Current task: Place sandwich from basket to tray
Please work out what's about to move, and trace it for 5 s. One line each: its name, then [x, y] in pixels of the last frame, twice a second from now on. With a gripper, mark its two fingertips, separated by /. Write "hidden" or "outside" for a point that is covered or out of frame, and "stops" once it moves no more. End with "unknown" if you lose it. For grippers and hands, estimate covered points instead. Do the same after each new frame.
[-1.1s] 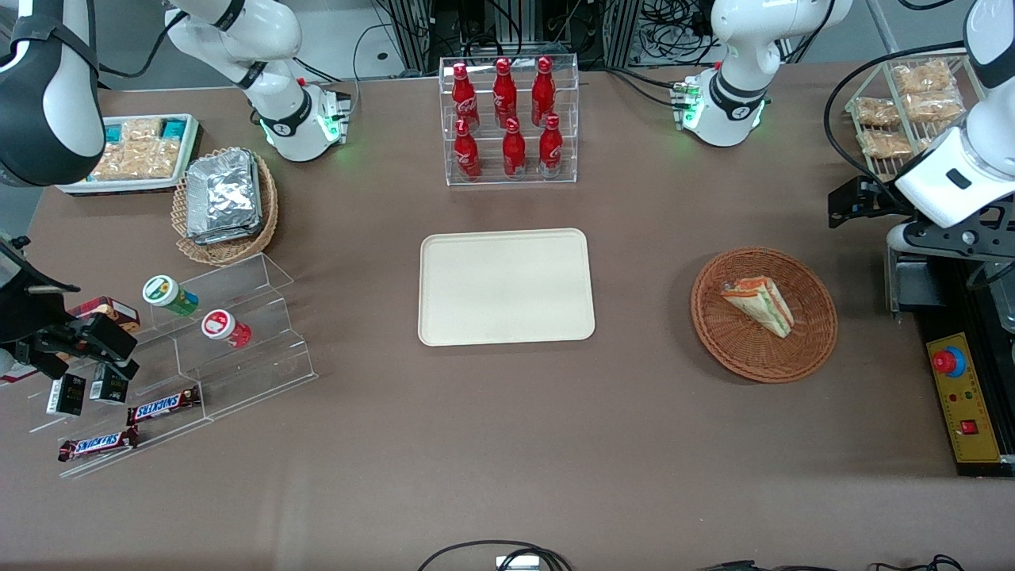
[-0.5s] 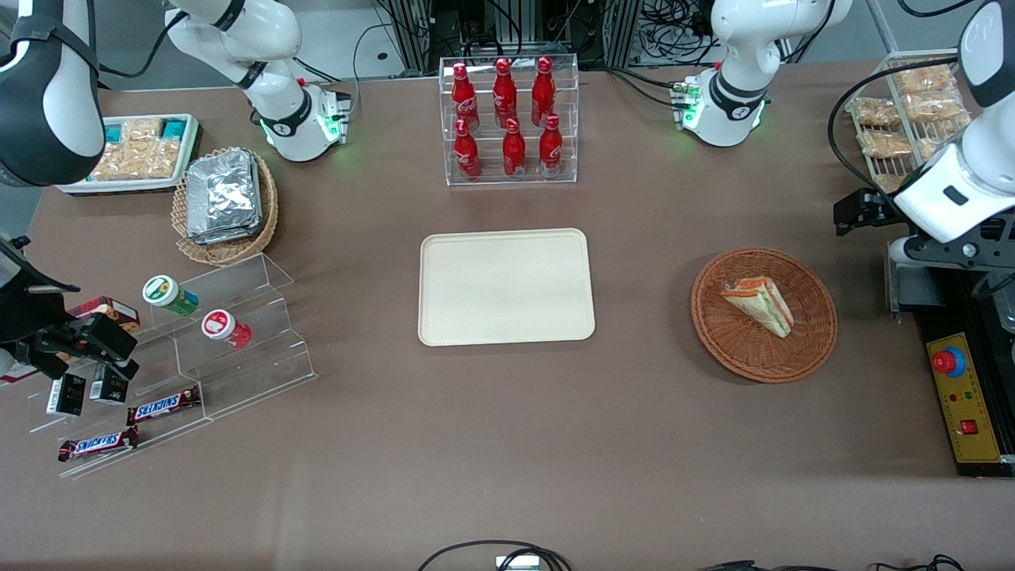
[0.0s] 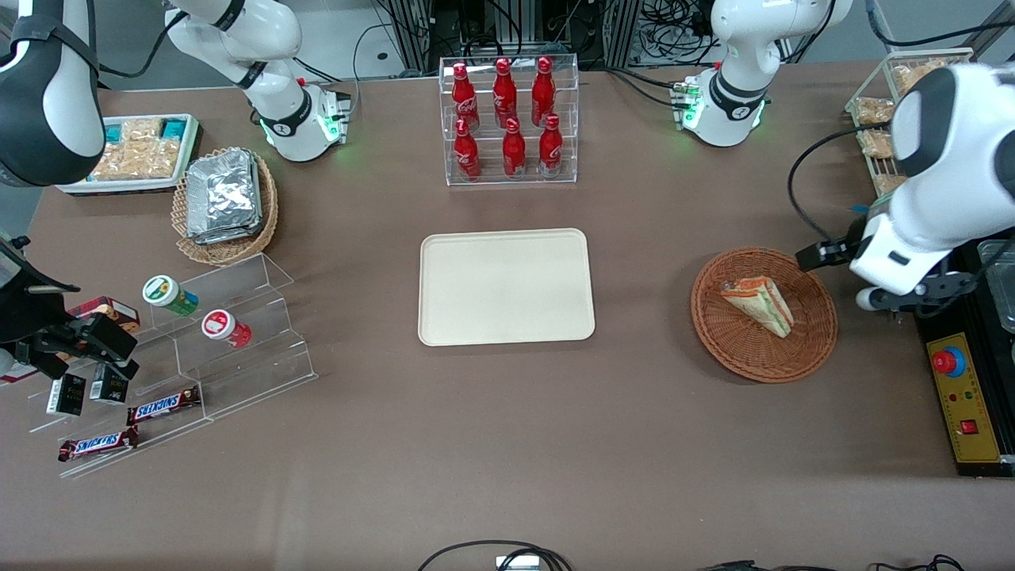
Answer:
wrapped triangular sandwich: [761, 303] [761, 303] [761, 303] [761, 303] [761, 303] [762, 303] [763, 304] [764, 304] [735, 303] [701, 302] [658, 296]
gripper: [807, 265]/[863, 253] [774, 289]/[818, 265] [757, 299]/[791, 270] [749, 307]/[779, 277] [748, 307]/[775, 276] [743, 312]/[768, 282] [744, 308]/[761, 288] [752, 301]/[761, 291] [764, 293]/[771, 286] [708, 287]/[717, 282] [631, 272]/[640, 270]

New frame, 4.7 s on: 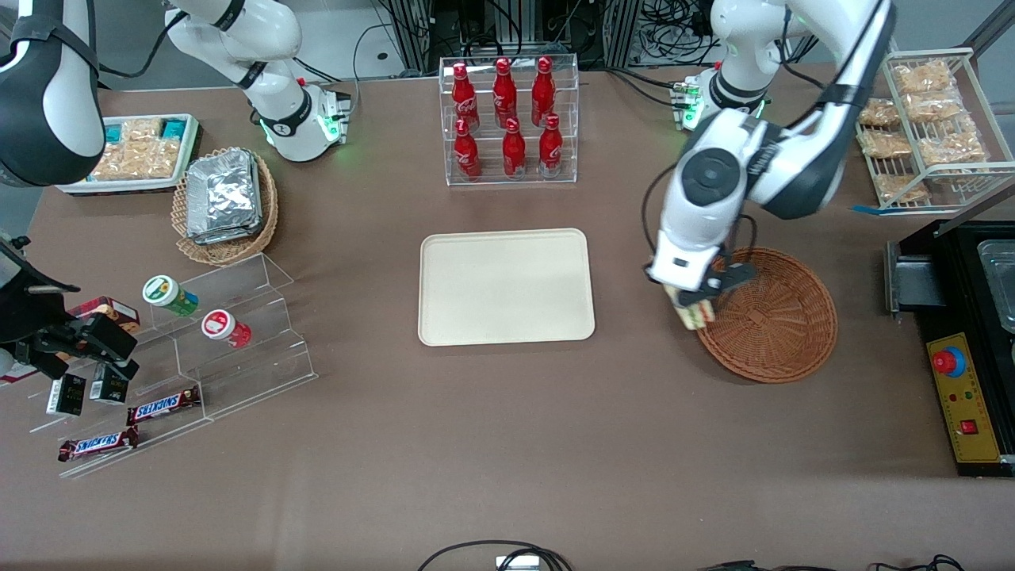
wrapped triangular sandwich: [685, 301] [635, 292] [584, 282] [545, 274] [544, 273] [544, 273] hidden [544, 273] stops
gripper: [672, 278]/[681, 274] [601, 269]/[611, 267] [559, 264]/[567, 265] [541, 260]/[549, 260] [534, 260]/[556, 261] [521, 274]/[562, 272] [542, 298]/[585, 289] [605, 319]/[650, 299] [667, 322]/[713, 297] [756, 287]/[812, 267] [816, 244]/[880, 233]

